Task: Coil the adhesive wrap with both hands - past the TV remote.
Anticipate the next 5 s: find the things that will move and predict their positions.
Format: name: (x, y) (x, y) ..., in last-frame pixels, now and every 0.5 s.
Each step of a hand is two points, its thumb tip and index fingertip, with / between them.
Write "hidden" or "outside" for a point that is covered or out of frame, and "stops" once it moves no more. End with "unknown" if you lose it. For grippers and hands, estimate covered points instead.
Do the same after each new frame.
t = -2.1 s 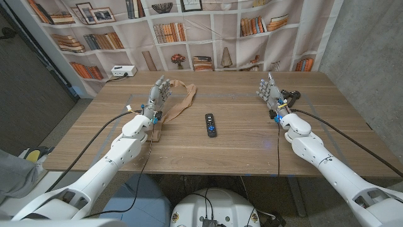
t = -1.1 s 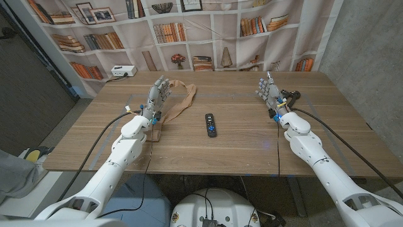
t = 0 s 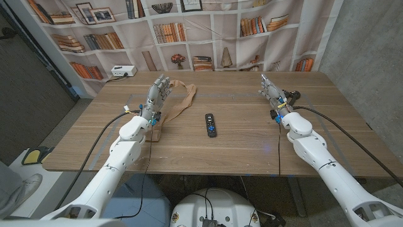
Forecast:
right hand: (262, 74)/(263, 78) (263, 74)/(264, 78) (258, 75)/(262, 75) (253, 75)/(260, 73) (250, 75)/(258, 72) (250, 76)/(259, 71) (251, 77)/(261, 71) (252, 79)/(263, 72) stops

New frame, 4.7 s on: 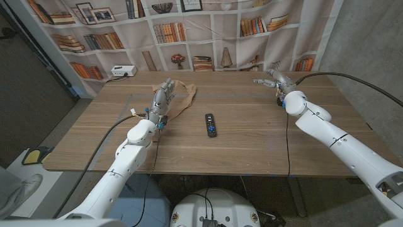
right hand: (254, 81)/(266, 71) (254, 81)/(267, 72) (256, 82)/(267, 73) (258, 84)/(269, 74) (259, 87)/(271, 76) (262, 88)/(273, 77) (264, 89)/(274, 77) (267, 90)/(275, 79) (270, 91)/(277, 80) (272, 91)/(280, 80) (274, 93)/(282, 82)

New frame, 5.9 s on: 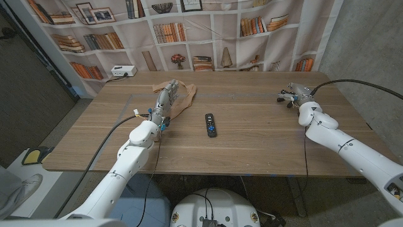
right hand: (278, 95)/(288, 86) (279, 95)/(290, 86) (280, 96)/(291, 87) (281, 96)/(293, 89) (282, 97)/(294, 91) stops

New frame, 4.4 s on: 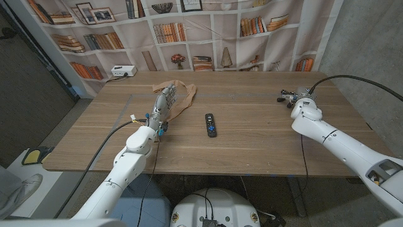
right hand: (281, 96)/(295, 93) (281, 96)/(295, 94) (282, 98)/(295, 95) (283, 99)/(295, 96) (285, 99)/(295, 96) (286, 99)/(294, 97) (286, 100)/(294, 97) (287, 100)/(293, 97) (288, 101)/(293, 97) (288, 100)/(294, 97) (288, 97)/(294, 94)

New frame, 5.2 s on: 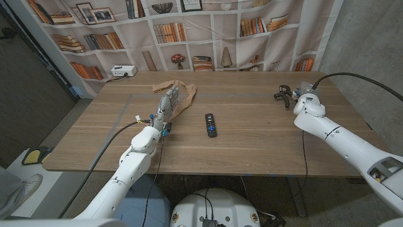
black hand grip strengthener: (285, 95) (283, 88) (281, 84) (279, 82) (277, 81) (275, 81) stops
left hand: (175, 85)/(178, 88) (176, 83)/(178, 87) (175, 83)/(178, 87) (175, 83)/(178, 86) (174, 82)/(177, 86) (173, 81)/(176, 85) (172, 79)/(175, 83) (172, 78)/(175, 81) (171, 76)/(174, 80) (171, 76)/(173, 80) (168, 76)/(170, 79)
right hand: (288, 96)/(294, 93) (287, 90)/(293, 85) (287, 87)/(291, 82) (286, 86)/(289, 79) (285, 85)/(287, 78) (284, 85)/(286, 76) stops

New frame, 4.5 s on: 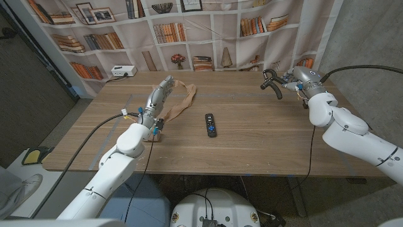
black hand grip strengthener: (273, 82) (273, 81) (272, 80) (271, 79) (269, 79) (267, 78) (265, 78) (264, 78) stops
left hand: (171, 76)/(173, 80) (168, 76)/(170, 79) (170, 79)/(169, 80) (172, 82)/(169, 81) (174, 85)/(168, 82) (176, 89)/(170, 83) (178, 92)/(170, 84) (178, 94)/(170, 86) (179, 97)/(171, 89) (181, 100)/(171, 91) (182, 102)/(171, 93)
right hand: (283, 86)/(284, 76) (283, 84)/(284, 74) (281, 83)/(283, 74) (280, 83)/(282, 74) (279, 83)/(281, 73) (277, 82)/(278, 72) (275, 81)/(276, 72) (274, 82)/(275, 72) stops

